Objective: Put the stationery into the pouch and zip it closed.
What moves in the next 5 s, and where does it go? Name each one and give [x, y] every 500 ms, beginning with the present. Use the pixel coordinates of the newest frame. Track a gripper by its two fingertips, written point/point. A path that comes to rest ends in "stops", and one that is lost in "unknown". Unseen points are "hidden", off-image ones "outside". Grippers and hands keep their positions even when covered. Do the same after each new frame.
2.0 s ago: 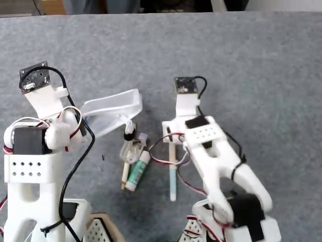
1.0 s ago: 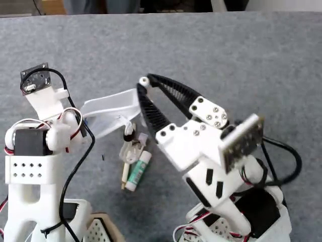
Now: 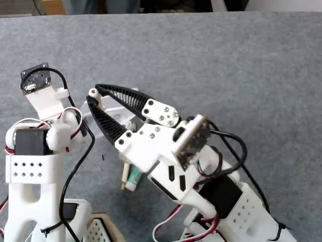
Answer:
translucent white zipper pouch: [110, 113] [109, 112] [109, 112] [109, 116] [109, 119] [105, 119] [101, 119] [97, 118] stops
pink and blue pen: [101, 106] [102, 103] [89, 125] [89, 127] [88, 129] [85, 128] [81, 128] [78, 127] stops
beige pen: [128, 156] [128, 156] [128, 156] [128, 156] [128, 156] [128, 156] [128, 156] [128, 156] [128, 156] [128, 156] [134, 143]
green and white glue stick: [138, 171] [138, 171] [138, 171] [138, 171] [138, 171] [138, 171] [138, 171] [138, 171] [138, 171] [138, 171] [145, 174]
left gripper: [80, 135]/[86, 132] [80, 135]/[86, 132] [80, 135]/[86, 132] [80, 138]/[85, 135] [79, 141]/[84, 138] [74, 140]/[79, 137] [70, 139]/[75, 136] [65, 138]/[70, 135] stops
right gripper: [89, 97]/[97, 86] [92, 91]/[101, 81] [96, 88]/[123, 59] [127, 105]/[153, 86] [159, 122]/[184, 112] [148, 127]/[171, 118] [137, 132]/[158, 125] [126, 137]/[145, 131] [124, 134]/[142, 131] [127, 133]/[136, 133] [131, 117]/[139, 117]

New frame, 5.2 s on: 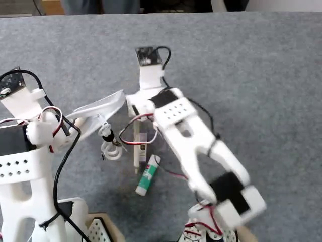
translucent white zipper pouch: [95, 117] [95, 117] [95, 117] [95, 117] [95, 118] [95, 119] [95, 118] [95, 118] [88, 113] [81, 108] [76, 104]
beige pen: [136, 138] [130, 114] [127, 114] [121, 115] [103, 113] [85, 111] [89, 128] [80, 129] hidden hidden hidden
left gripper: [64, 138]/[69, 134] [64, 139]/[69, 136] [64, 139]/[69, 136] [64, 139]/[69, 136] [64, 139]/[69, 136] [64, 139]/[69, 136] [64, 139]/[69, 136] [64, 138]/[69, 134] [60, 132]/[65, 129] [55, 127]/[60, 123] [52, 123]/[56, 119]
right gripper: [133, 111]/[140, 110] [124, 81]/[132, 75] [133, 83]/[143, 73] [135, 85]/[147, 73] [108, 87]/[117, 77] [80, 89]/[88, 81] [104, 129]/[124, 100] [104, 123]/[149, 78] [119, 131]/[156, 99] [135, 139]/[163, 119] [144, 147]/[165, 137]

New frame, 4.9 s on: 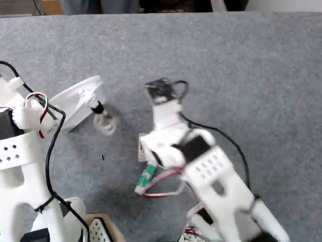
translucent white zipper pouch: [76, 104] [76, 104] [76, 104] [76, 104] [77, 104] [89, 107] [117, 126] [111, 129] [108, 131] stops
pink and blue pen: hidden hidden hidden hidden hidden hidden [101, 129] [98, 134] [95, 136] stops
beige pen: hidden hidden hidden hidden hidden hidden [94, 127] [91, 132] [89, 134] stops
purple eraser: [143, 147] [143, 147] [143, 147] [142, 147] [141, 139] [155, 99] [153, 80] [121, 90] [104, 97] [97, 104] [97, 109]
left gripper: [52, 123]/[56, 119] [52, 123]/[56, 119] [52, 123]/[56, 119] [52, 123]/[56, 119] [53, 123]/[58, 119] [63, 129]/[68, 125] [81, 155]/[86, 152] [79, 153]/[85, 150] stops
right gripper: [148, 146]/[169, 136] [131, 148]/[152, 140] [130, 144]/[150, 140] [132, 142]/[147, 140] [134, 133]/[145, 130] [148, 92]/[160, 90] [142, 77]/[156, 70] [110, 87]/[123, 78] [92, 94]/[105, 85] [85, 102]/[97, 92] [85, 108]/[97, 97]

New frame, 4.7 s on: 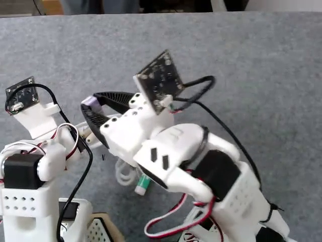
pink and blue pen: [93, 136] [93, 136] [93, 136] [93, 136] [91, 135] [91, 135] [91, 135] [90, 135] [89, 135] [89, 134] [86, 135]
beige pen: [87, 133] [87, 133] [87, 133] [87, 133] [84, 132] [85, 132] [85, 132] [84, 131] [83, 131] [83, 131] [80, 131]
purple eraser: [95, 107] [99, 110] [104, 113] [106, 116] [96, 113] [99, 115] [105, 124] [106, 131] [104, 130] [103, 129] [100, 127]
right gripper: [82, 106]/[95, 95] [87, 109]/[99, 98] [92, 112]/[104, 101] [94, 115]/[105, 103] [83, 113]/[93, 100] [87, 116]/[97, 103] [98, 119]/[115, 99] [113, 115]/[138, 87] [153, 102]/[173, 87] [164, 124]/[185, 117] [143, 154]/[164, 150]

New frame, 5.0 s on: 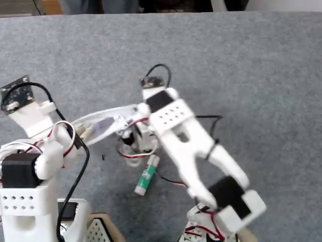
translucent white zipper pouch: [103, 126] [92, 122] [82, 117] [71, 114] [60, 113] stops
pink and blue pen: [86, 135] [73, 133] [63, 131] [53, 128] [40, 125] [37, 125] stops
beige pen: [80, 131] [67, 129] [57, 127] [47, 126] [33, 124] [30, 124] stops
purple eraser: [100, 127] [88, 123] [78, 119] [68, 116] [57, 115] stops
green and white glue stick: [147, 175] [140, 172] [128, 167] [121, 164] [121, 164] [122, 162] [122, 159] [122, 159] [122, 159] [123, 160] [124, 154]
left gripper: [75, 149]/[80, 146] [65, 147]/[70, 143] [56, 146]/[61, 142] [48, 146]/[53, 142] [37, 147]/[42, 142] stops
right gripper: [143, 154]/[164, 150] [138, 157]/[156, 160] [130, 155]/[146, 164] [118, 153]/[134, 160] [109, 157]/[123, 162] [110, 147]/[122, 152] [112, 138]/[123, 142] [112, 142]/[128, 145] [111, 142]/[130, 149] [117, 146]/[132, 151] [122, 142]/[134, 146]

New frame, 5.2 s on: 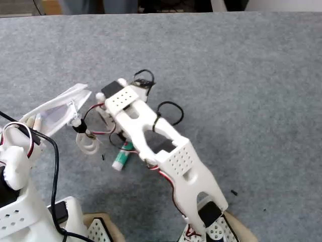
translucent white zipper pouch: [57, 112] [57, 112] [85, 122] [113, 132] [135, 138] [133, 133] [131, 128] [129, 121] [128, 116] [127, 115] [129, 118]
pink and blue pen: [37, 125] [37, 125] [65, 129] [93, 134] [115, 137] [116, 136] [117, 134] [116, 127] [117, 124] [117, 123] hidden
beige pen: [30, 124] [30, 124] [58, 128] [86, 132] [109, 134] [111, 131] [113, 128] [112, 121] [112, 119] [112, 118] hidden
green and white glue stick: [125, 151] [126, 120] [143, 115] [161, 109] [171, 105] [153, 103] [135, 102] [122, 97] [127, 94] [128, 100] [124, 118]
left gripper: [35, 147]/[39, 142] [35, 147]/[39, 142] [55, 153]/[60, 149] [75, 159]/[81, 157] [92, 161]/[98, 160] [94, 151]/[100, 150] [97, 141]/[103, 140] [96, 133]/[102, 132] stops
right gripper: [123, 138]/[135, 143] [125, 107]/[137, 111] [138, 101]/[153, 102] [151, 95]/[170, 92] [158, 90]/[179, 85] [140, 93]/[160, 86] [122, 96]/[141, 86] [110, 93]/[128, 83] [116, 89]/[133, 81] [121, 88]/[141, 79] [124, 91]/[152, 74]

